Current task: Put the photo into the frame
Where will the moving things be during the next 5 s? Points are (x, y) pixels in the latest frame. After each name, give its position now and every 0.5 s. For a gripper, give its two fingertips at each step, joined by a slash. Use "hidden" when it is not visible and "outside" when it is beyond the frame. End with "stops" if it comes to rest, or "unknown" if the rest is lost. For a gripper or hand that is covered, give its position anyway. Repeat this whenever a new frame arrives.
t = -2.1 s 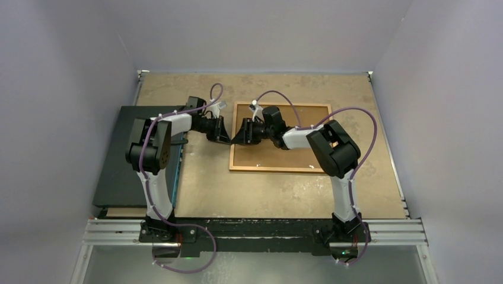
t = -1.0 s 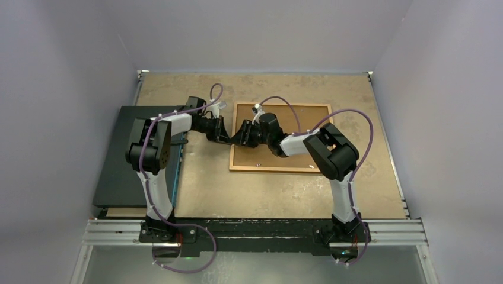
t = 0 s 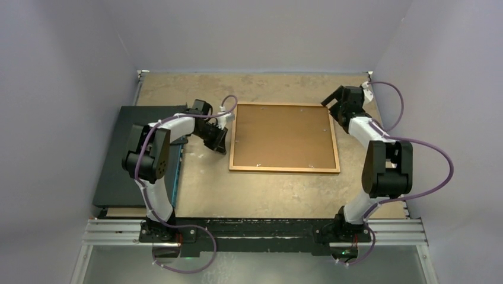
wooden picture frame: (284, 137) (281, 135) (277, 133) (274, 132) (274, 132) (276, 133) (280, 138) (283, 142) stops
robot's left gripper: (224, 152)/(226, 153) (228, 156)/(229, 157) (248, 186)/(248, 187) (262, 182)/(264, 187) (229, 134)/(233, 139) (222, 134)/(225, 134) (226, 143)/(228, 143) (236, 162)/(237, 162) stops
robot's right gripper: (325, 103)/(339, 118) (321, 107)/(335, 120) (281, 90)/(296, 97) (248, 102)/(263, 106) (265, 82)/(281, 87) (261, 121)/(276, 127) (254, 127)/(267, 132) (246, 138)/(259, 142) (240, 144)/(251, 147) (236, 145)/(246, 148) (236, 146)/(246, 150)

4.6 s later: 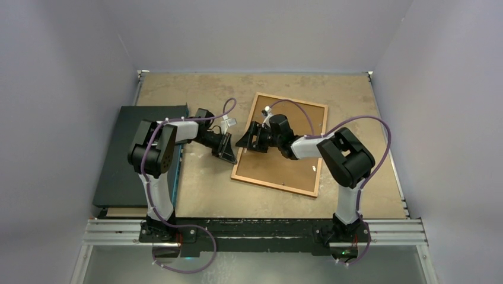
wooden picture frame: (283, 142) (282, 141) (282, 141) (282, 140) (280, 138) (278, 135) (275, 132) (275, 132) (276, 132) (280, 131) (283, 131)
robot's left gripper: (236, 162)/(237, 162) (236, 162)/(236, 162) (236, 162)/(236, 162) (236, 162)/(236, 162) (236, 161)/(236, 161) (235, 161)/(236, 161) (235, 160)/(236, 161) (232, 151)/(234, 152) (231, 159)/(232, 160) (247, 168)/(248, 170) (233, 149)/(235, 152)
robot's right gripper: (236, 145)/(246, 148) (236, 149)/(247, 152) (235, 148)/(246, 151) (235, 146)/(245, 150) (233, 145)/(243, 149) (232, 143)/(241, 148) (230, 142)/(239, 148) (240, 129)/(252, 135) (237, 117)/(251, 121) (232, 119)/(243, 121) (235, 144)/(240, 144)

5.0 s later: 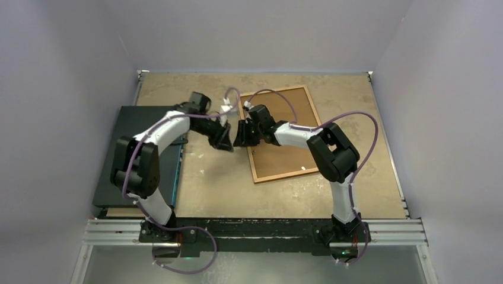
wooden picture frame: (283, 131) (283, 131) (285, 132) (287, 144) (288, 155) stops
robot's left gripper: (233, 148)/(234, 150) (227, 139)/(229, 141) (246, 150)/(247, 152) (267, 181)/(267, 183) (229, 159)/(231, 163) (228, 159)/(230, 162) stops
robot's right gripper: (235, 144)/(240, 144) (294, 85)/(310, 95) (302, 95)/(315, 107) (286, 100)/(299, 108) (289, 101)/(305, 110) (250, 135)/(262, 132) (243, 156)/(252, 150) (237, 162)/(245, 154) (240, 164)/(247, 157) stops

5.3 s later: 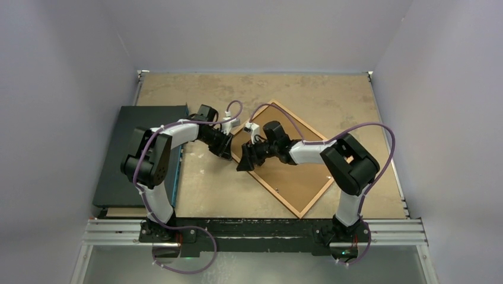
robot's left gripper: (229, 157)/(232, 159) (229, 158)/(231, 159) (229, 158)/(231, 159) (229, 158)/(231, 159) (226, 155)/(231, 158) (224, 124)/(232, 128) (226, 130)/(231, 132) (227, 130)/(230, 132) (225, 140)/(227, 141) (226, 162)/(229, 165) (222, 152)/(226, 153)
robot's right gripper: (237, 170)/(243, 164) (234, 168)/(241, 163) (241, 163)/(250, 159) (234, 166)/(242, 163) (237, 162)/(246, 159) (270, 133)/(285, 137) (307, 149)/(324, 163) (312, 169)/(328, 186) (314, 151)/(329, 167) (321, 132)/(336, 146) (325, 119)/(342, 132)

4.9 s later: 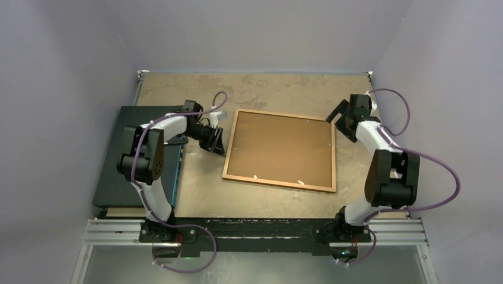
robot's left gripper: (222, 154)/(226, 155) (226, 151)/(228, 151) (227, 151)/(228, 151) (227, 151)/(228, 151) (227, 151)/(228, 151) (228, 151)/(228, 151) (228, 151)/(228, 151) (228, 151)/(228, 151) (228, 151)/(228, 151) (228, 151)/(228, 152) (220, 140)/(225, 141)
robot's right gripper: (329, 121)/(346, 135) (257, 131)/(267, 137) (233, 146)/(242, 151) (233, 145)/(239, 150) (231, 140)/(238, 144) (234, 137)/(243, 142) (235, 144)/(241, 147) (232, 145)/(238, 148) (230, 144)/(235, 146) (229, 144)/(234, 146) (248, 144)/(258, 137)

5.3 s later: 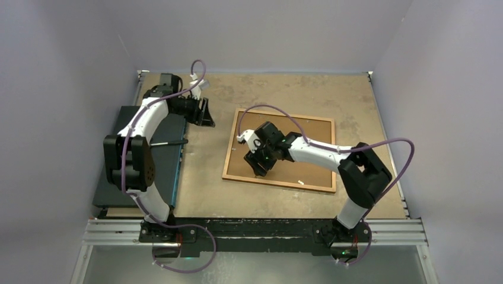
wooden picture frame: (282, 148) (280, 147) (274, 144) (267, 142) (261, 141) (256, 140) (255, 135) (255, 130) (254, 127) (253, 124) (251, 122)
robot's left gripper: (209, 122)/(215, 125) (205, 124)/(211, 126) (200, 120)/(206, 126) (194, 149)/(196, 162) (207, 145)/(204, 156) (211, 144)/(210, 148) (213, 134)/(213, 138) (214, 126)/(214, 131) (214, 127)/(213, 132) (214, 123)/(213, 133) (203, 94)/(211, 117)
robot's right gripper: (256, 173)/(263, 164) (254, 183)/(258, 174) (249, 174)/(251, 172) (224, 154)/(226, 152) (221, 155)/(222, 153) (219, 151)/(220, 149) (231, 142)/(242, 119) (252, 158)/(258, 133) (254, 143)/(261, 120) (251, 135)/(253, 129) (241, 122)/(243, 117)

